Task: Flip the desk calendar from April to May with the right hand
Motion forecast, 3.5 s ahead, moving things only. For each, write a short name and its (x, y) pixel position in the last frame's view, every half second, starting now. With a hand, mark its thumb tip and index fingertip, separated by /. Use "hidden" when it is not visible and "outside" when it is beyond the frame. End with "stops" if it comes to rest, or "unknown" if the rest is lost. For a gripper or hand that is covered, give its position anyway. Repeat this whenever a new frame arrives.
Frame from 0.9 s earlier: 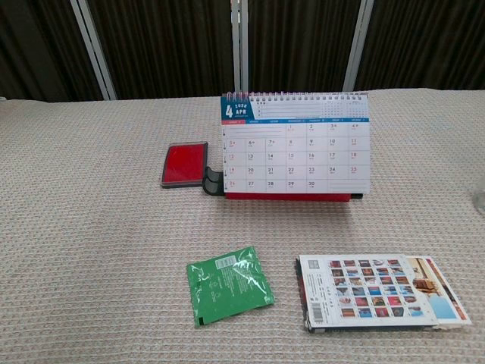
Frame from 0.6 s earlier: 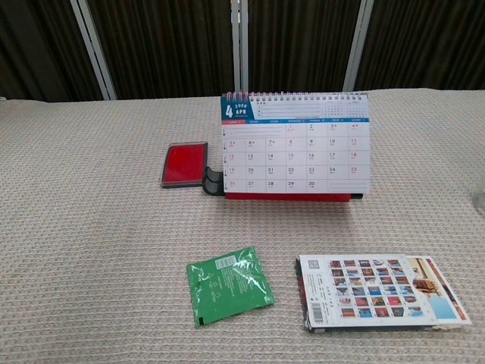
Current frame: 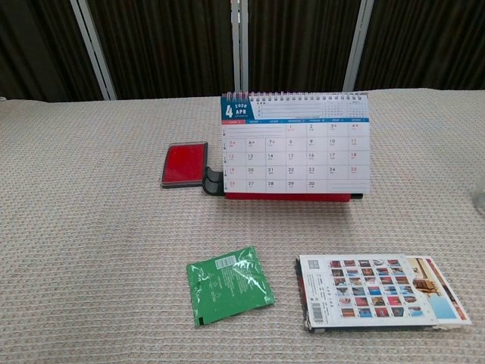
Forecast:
April calendar page: (296, 144) (296, 144) (296, 144) (296, 144) (290, 139) (304, 79) (298, 47) hidden
robot hand: outside (483, 209)/(456, 158) (379, 217)/(362, 180) (383, 218)/(365, 177) (371, 221)/(355, 177) (385, 127)/(369, 95) (366, 61)/(363, 21) (341, 98)/(337, 49)

